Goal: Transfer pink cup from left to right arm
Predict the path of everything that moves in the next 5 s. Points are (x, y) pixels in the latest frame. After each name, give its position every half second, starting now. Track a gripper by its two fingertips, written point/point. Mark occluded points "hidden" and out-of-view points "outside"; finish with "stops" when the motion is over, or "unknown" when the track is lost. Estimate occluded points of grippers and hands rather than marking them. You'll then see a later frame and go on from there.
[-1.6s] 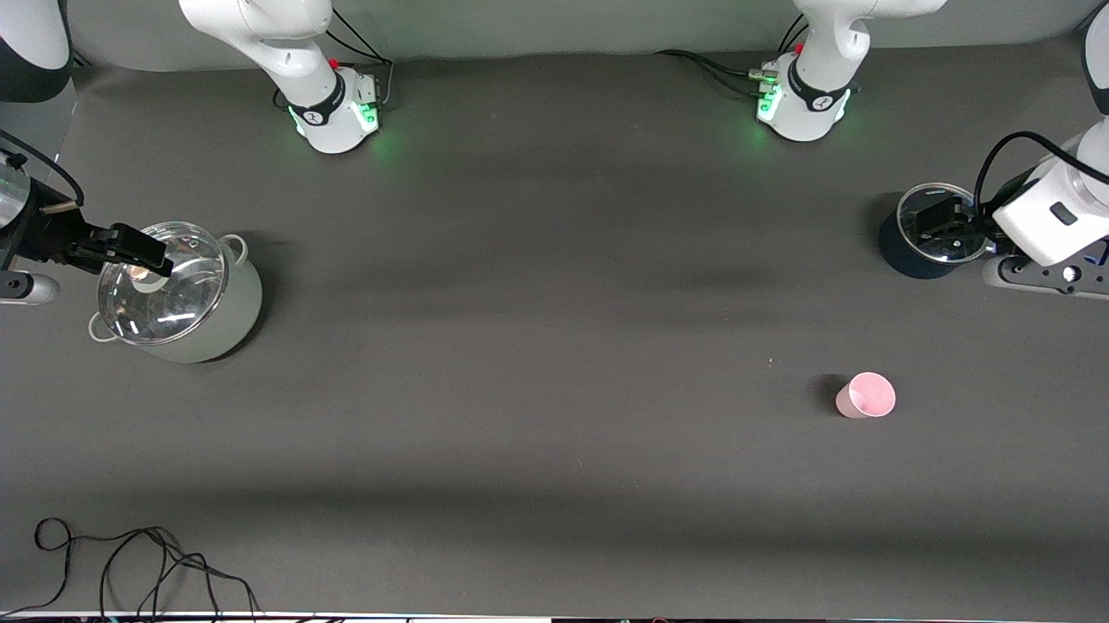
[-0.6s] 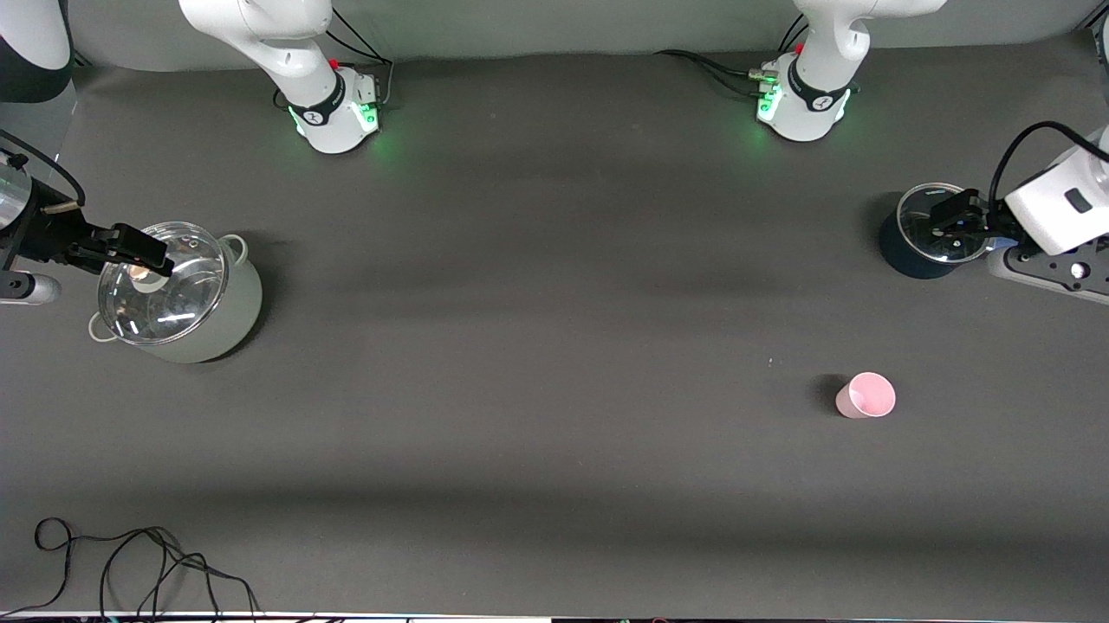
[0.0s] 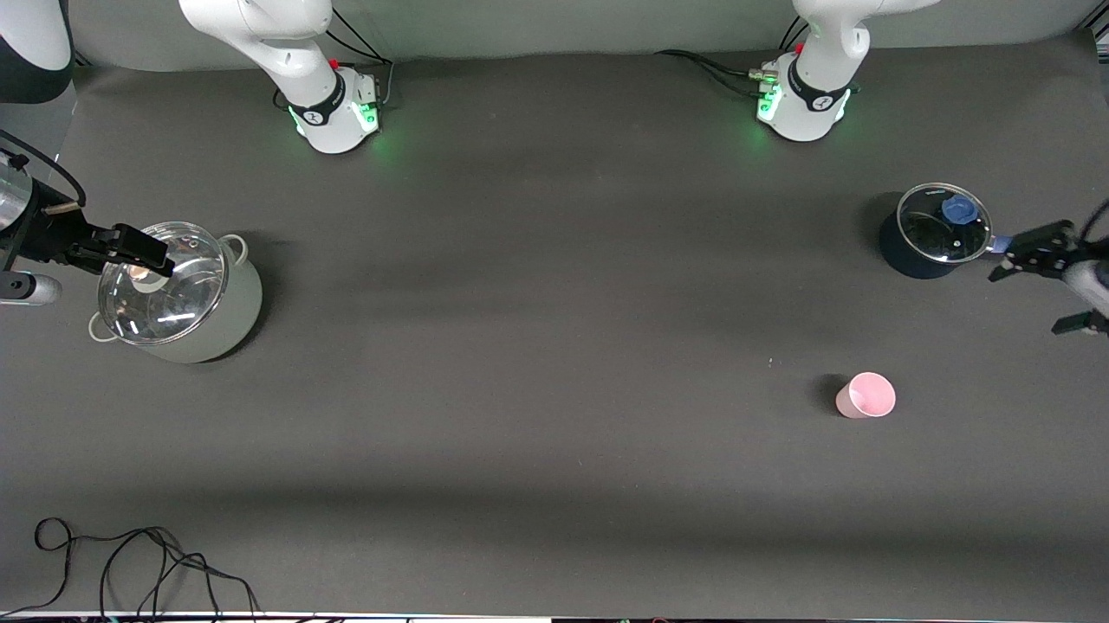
pink cup: (866, 396) (866, 396) (866, 396) (866, 396) (866, 396) (866, 396) (866, 396) (862, 399) (839, 401) (779, 391) (706, 364)
robot's left gripper: (993, 277)/(1051, 325) (1017, 308)/(1048, 363) (978, 332)/(995, 386) (930, 356)/(951, 406) (886, 368)/(910, 412) (858, 374)/(880, 417) (840, 379)/(863, 422) (839, 388)/(854, 418) (819, 393)/(833, 425) (757, 374)/(769, 409) (683, 354)/(697, 390)

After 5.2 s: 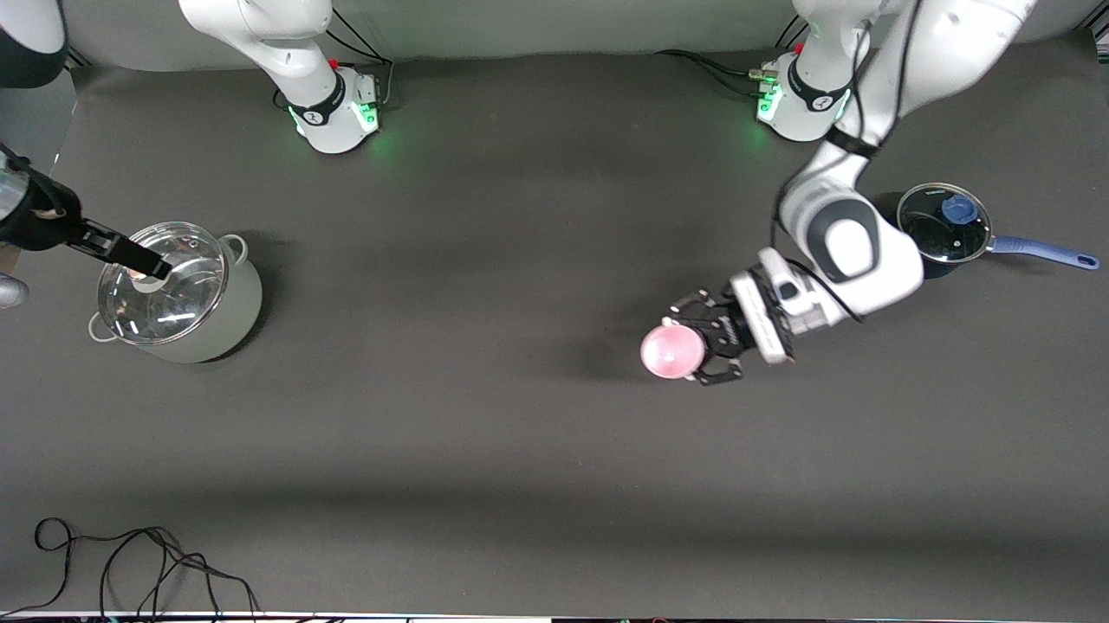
pink cup: (672, 351) (600, 292) (542, 244) (541, 245) (541, 246) (542, 246) (541, 246) (534, 251) (480, 272) (358, 283) (235, 293)
robot's left gripper: (652, 340)/(667, 377) (567, 276)/(584, 313) (532, 240)/(549, 277) (531, 242)/(550, 279) (532, 243)/(551, 280) (533, 244)/(553, 281) (531, 242)/(551, 279) (533, 240)/(557, 283) (538, 238)/(569, 291) (621, 283)/(646, 338) (746, 243)/(752, 294)
robot's right gripper: (109, 249)/(164, 272) (239, 214)/(270, 261) (403, 180)/(430, 234) (473, 161)/(507, 212) (515, 179)/(544, 231) (526, 203)/(542, 233) (533, 223)/(534, 224) (530, 225)/(531, 227) (480, 253)/(481, 255) (321, 259)/(323, 260) (167, 274)/(169, 274)

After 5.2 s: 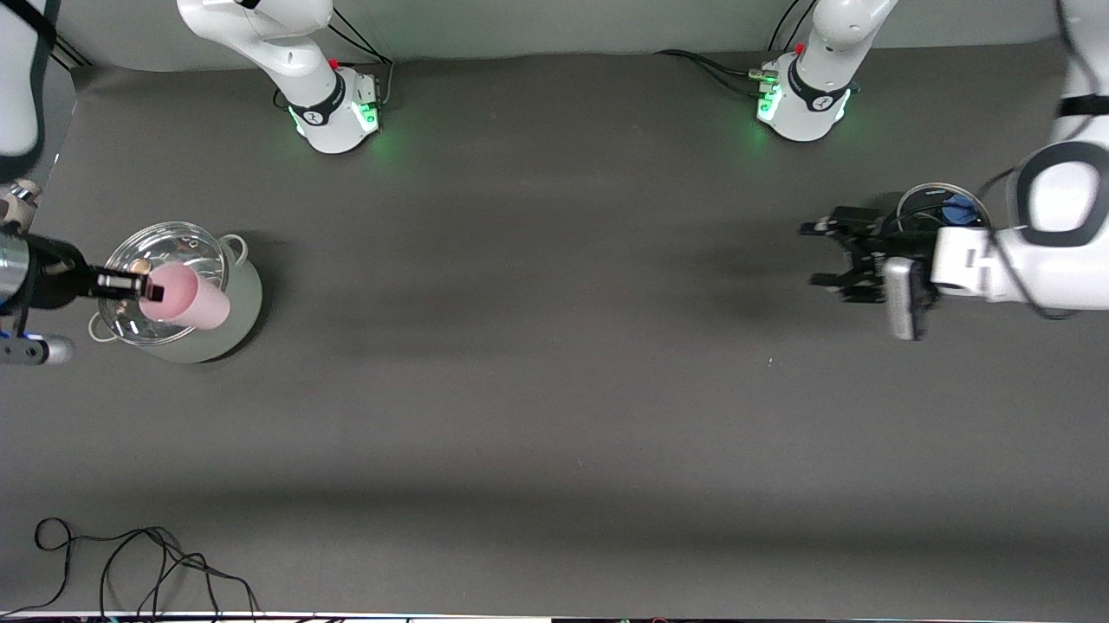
pink cup: (185, 298) (225, 339) (263, 350) (283, 359) stops
robot's left gripper: (802, 229)/(812, 275) (917, 216)/(954, 250) (981, 210)/(1041, 226) (947, 220)/(1017, 228) (929, 229)/(999, 238) (926, 233)/(997, 239) (926, 243)/(998, 247) stops
robot's right gripper: (158, 295)/(160, 295) (201, 336)/(202, 336) (242, 347)/(244, 347) (266, 357)/(267, 357) (253, 359)/(275, 361) (207, 350)/(255, 352) (139, 312)/(196, 311) (55, 285)/(121, 288) (72, 292)/(139, 293) (78, 291)/(145, 292) (84, 288)/(151, 287)

